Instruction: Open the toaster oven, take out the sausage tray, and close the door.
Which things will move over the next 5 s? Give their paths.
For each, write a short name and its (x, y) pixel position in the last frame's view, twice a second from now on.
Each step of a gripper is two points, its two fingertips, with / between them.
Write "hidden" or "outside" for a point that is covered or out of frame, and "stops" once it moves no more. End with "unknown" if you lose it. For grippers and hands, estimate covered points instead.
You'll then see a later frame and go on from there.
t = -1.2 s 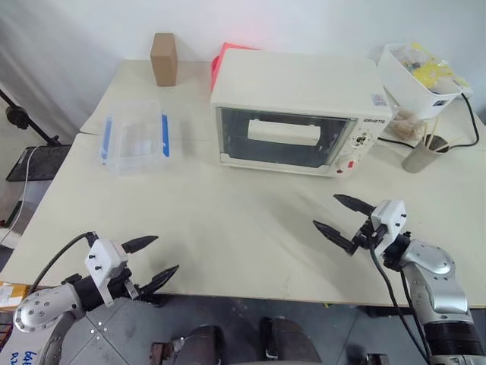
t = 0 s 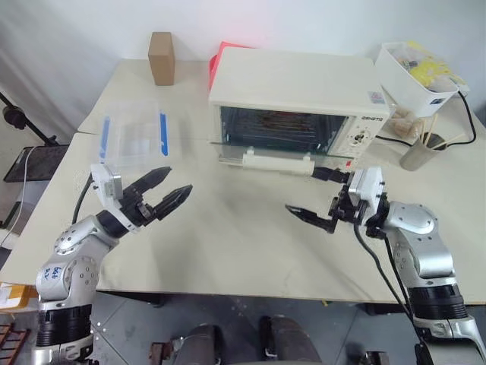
glass toaster oven door with white handle: (278, 157) (275, 174) (272, 187) (270, 195) stops
ridged metal baking tray: (276, 122) (276, 122) (276, 122) (276, 122) (276, 122) (275, 121) (273, 122) (272, 134) (278, 167) (276, 187) (254, 184)
red sausage: hidden hidden hidden hidden hidden hidden hidden (290, 123) (298, 160) (298, 185) (276, 177)
left gripper: (171, 167)/(192, 186) (193, 173)/(207, 185) (220, 183)/(226, 189) (232, 189)/(237, 198) (210, 182)/(227, 201) (204, 159)/(227, 181) (213, 133)/(236, 153) (217, 121)/(238, 137) (213, 134)/(227, 146) (216, 179)/(212, 182) (223, 179)/(219, 183)
right gripper: (295, 167)/(285, 205) (319, 185)/(306, 222) (350, 196)/(329, 229) (335, 179)/(311, 212) (280, 143)/(271, 161) (266, 134)/(264, 140) (263, 137)/(263, 141) (264, 150)/(265, 154) (271, 186)/(274, 193) (270, 206)/(274, 213) (254, 203)/(259, 211)

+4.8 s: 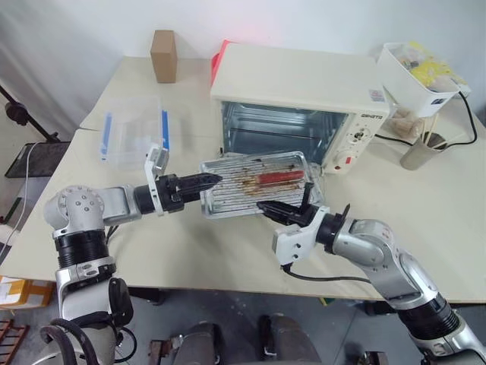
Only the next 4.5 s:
glass toaster oven door with white handle: (270, 195) (270, 195) (270, 195) (270, 194) (267, 188) (278, 138) (287, 140) (301, 140) (298, 140) (294, 138)
ridged metal baking tray: (257, 184) (247, 184) (224, 184) (171, 198) (146, 204) (147, 211) (238, 211) (275, 215) (274, 223) (272, 222)
red sausage: (280, 177) (270, 178) (251, 183) (206, 186) (178, 187) (180, 192) (266, 215) (305, 231) (303, 241) (299, 240)
left gripper: (222, 178)/(217, 181) (221, 181)/(219, 185) (198, 186)/(196, 190) (152, 207)/(152, 211) (129, 217)/(130, 221) (130, 223)/(131, 226) (210, 211)/(209, 214) (251, 207)/(248, 209) (236, 207)/(234, 213) (177, 203)/(188, 224)
right gripper: (257, 202)/(261, 210) (254, 200)/(257, 213) (281, 192)/(277, 218) (335, 202)/(334, 205) (311, 209)/(313, 213) (328, 168)/(327, 172) (353, 205)/(340, 237) (371, 229)/(355, 264) (370, 225)/(354, 260) (363, 214)/(350, 251)

